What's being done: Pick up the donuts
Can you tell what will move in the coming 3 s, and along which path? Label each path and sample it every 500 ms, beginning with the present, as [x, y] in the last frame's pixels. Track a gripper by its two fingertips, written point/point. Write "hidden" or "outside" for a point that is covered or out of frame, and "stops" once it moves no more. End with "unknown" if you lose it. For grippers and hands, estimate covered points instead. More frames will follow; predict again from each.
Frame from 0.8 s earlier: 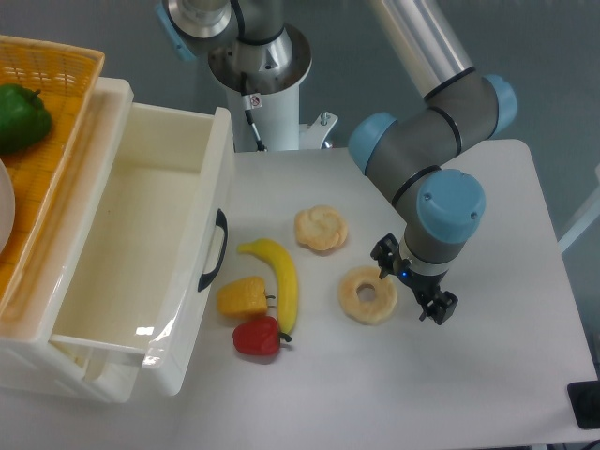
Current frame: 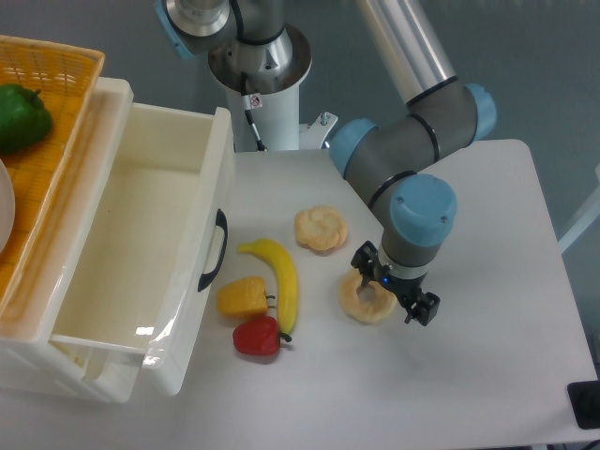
tan ring donut: [367, 294] [367, 294] [367, 294] [367, 294] [375, 299] [388, 303] [397, 305]
gripper: [409, 317]/[369, 282] [400, 317]/[360, 285] [410, 324]/[369, 292] [407, 322]/[369, 292] [393, 308]/[393, 308] [406, 316]/[406, 316] [421, 313]/[421, 313]

